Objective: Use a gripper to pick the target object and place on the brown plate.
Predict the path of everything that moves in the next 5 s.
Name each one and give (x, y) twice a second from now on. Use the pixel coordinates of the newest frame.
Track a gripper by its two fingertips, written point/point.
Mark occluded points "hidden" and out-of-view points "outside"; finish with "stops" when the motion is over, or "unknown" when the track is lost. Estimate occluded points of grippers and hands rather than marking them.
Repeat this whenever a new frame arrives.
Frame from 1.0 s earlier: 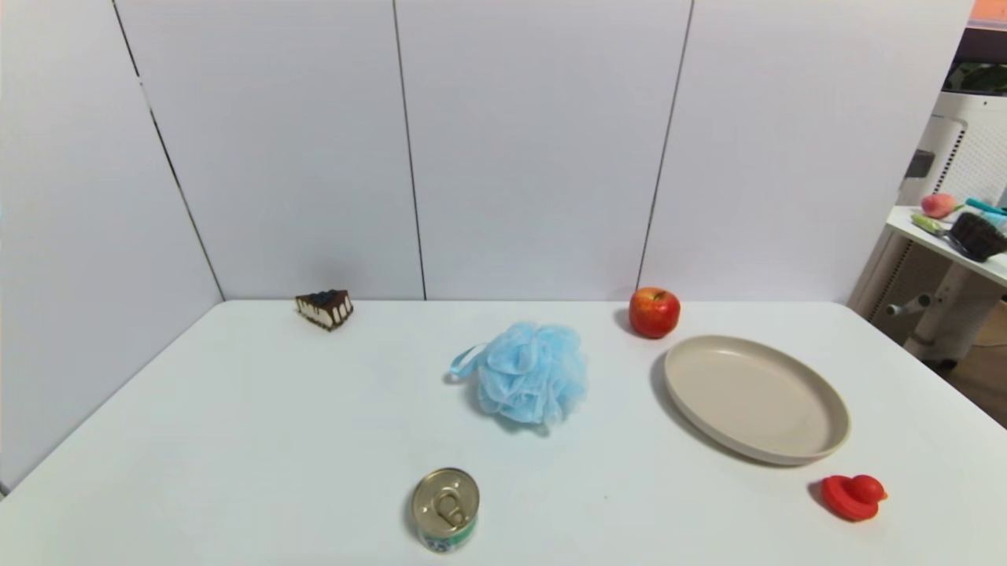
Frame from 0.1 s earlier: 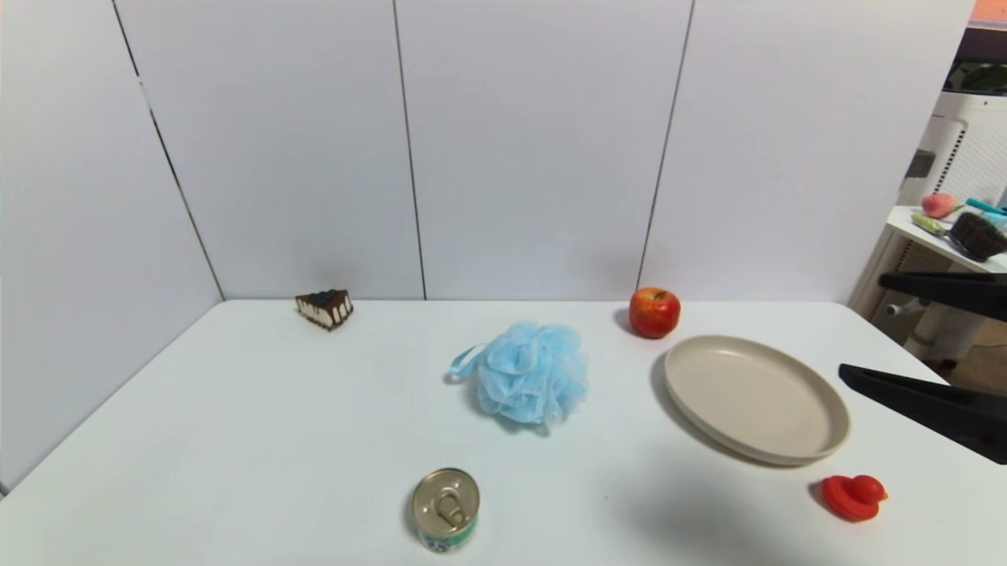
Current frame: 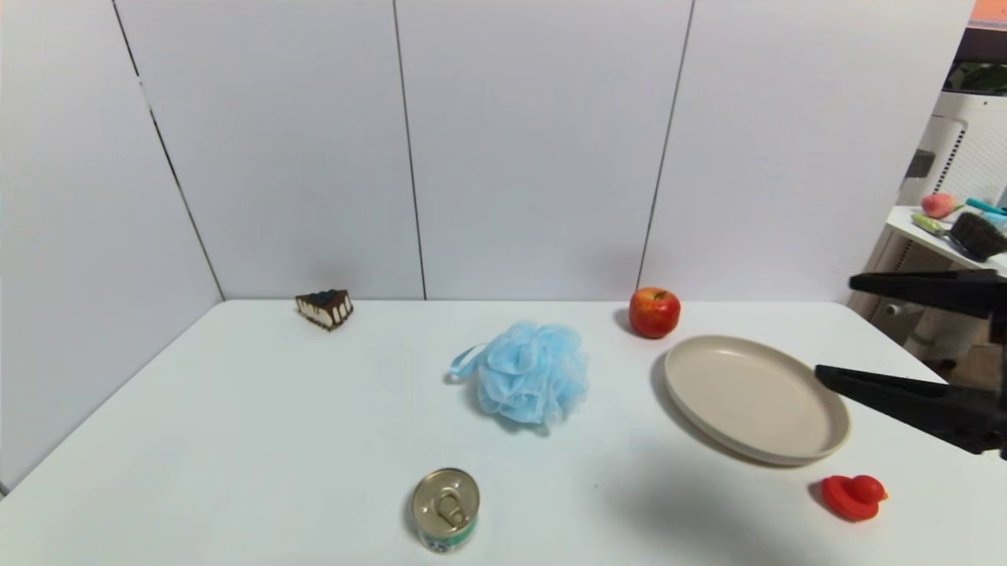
blue mesh bath sponge: (527, 374) (527, 374) (527, 374) (527, 374) (527, 374) (528, 376) (528, 378) (550, 372) (615, 351) (679, 330) (744, 336)
black robot gripper: (815, 371)/(850, 281) (680, 342)/(706, 275) (585, 330)/(658, 294) (517, 319)/(604, 305) (499, 346)/(581, 335) (504, 355)/(566, 346) (509, 364)/(552, 357) (536, 362)/(565, 357) (603, 339)/(629, 335) (671, 317)/(694, 313) (744, 318)/(769, 314)

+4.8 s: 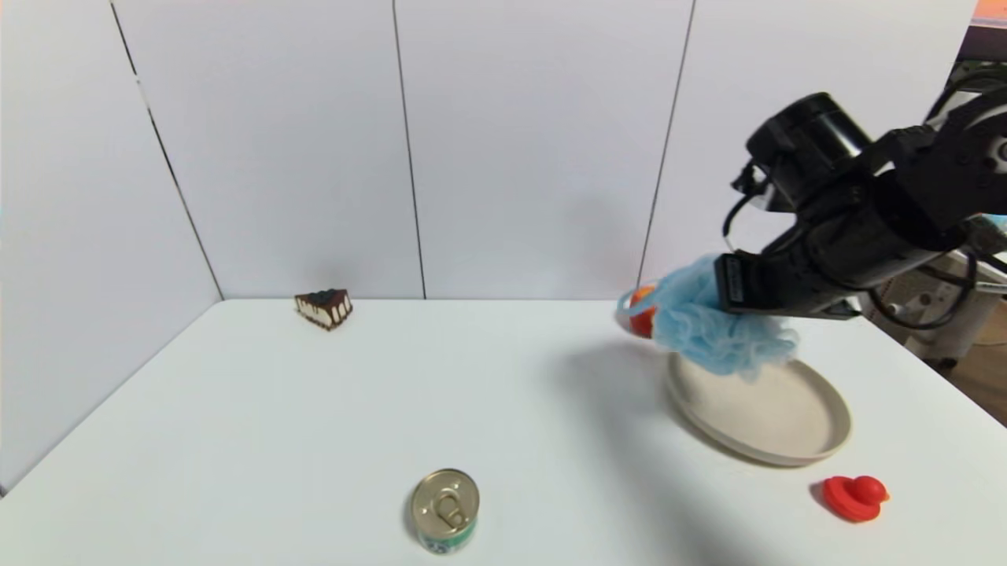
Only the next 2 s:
blue mesh bath sponge: (717, 318) (781, 363) (782, 383) stops
black robot gripper: (711, 303)/(733, 300) (786, 336)/(820, 331) (784, 327)/(867, 322) (908, 330)/(996, 324) (981, 502)/(1005, 511)

